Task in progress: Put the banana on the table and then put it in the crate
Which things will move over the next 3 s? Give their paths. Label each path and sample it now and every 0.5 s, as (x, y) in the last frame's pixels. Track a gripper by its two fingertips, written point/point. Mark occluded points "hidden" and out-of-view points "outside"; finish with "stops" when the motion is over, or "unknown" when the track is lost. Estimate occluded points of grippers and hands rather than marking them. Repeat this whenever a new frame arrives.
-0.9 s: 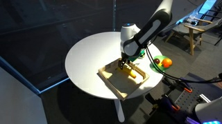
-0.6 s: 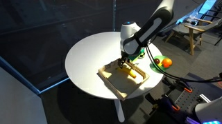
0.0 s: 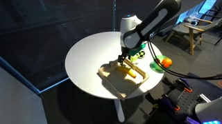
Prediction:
gripper: (129, 59)/(122, 65) (130, 57)/(123, 62) (132, 55)/(124, 60) (134, 54)/(126, 59) (136, 52)/(127, 57) (137, 49)/(128, 54) (139, 47)/(129, 52)

